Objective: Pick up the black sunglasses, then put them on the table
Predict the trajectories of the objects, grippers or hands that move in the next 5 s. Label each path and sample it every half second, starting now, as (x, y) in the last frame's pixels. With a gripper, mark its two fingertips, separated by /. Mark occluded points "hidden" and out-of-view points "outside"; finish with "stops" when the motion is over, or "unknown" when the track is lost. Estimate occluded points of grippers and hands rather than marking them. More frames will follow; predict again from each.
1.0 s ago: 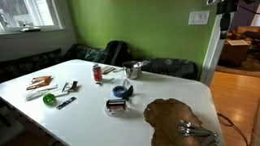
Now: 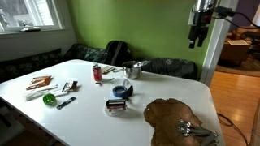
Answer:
black sunglasses: (128, 93) (128, 93) (128, 93) (128, 93) (128, 93) (131, 91) (134, 88) (156, 91) (165, 100) (168, 111) (171, 110)
gripper: (199, 47)/(191, 49) (162, 62)/(151, 64) (158, 64)/(147, 65) (148, 76)/(134, 76) (136, 89)/(123, 88) (130, 91)/(125, 91) (128, 89)/(127, 89) (152, 89)/(151, 90) (158, 104)/(157, 104) (160, 112)/(159, 112) (165, 107)/(163, 107)

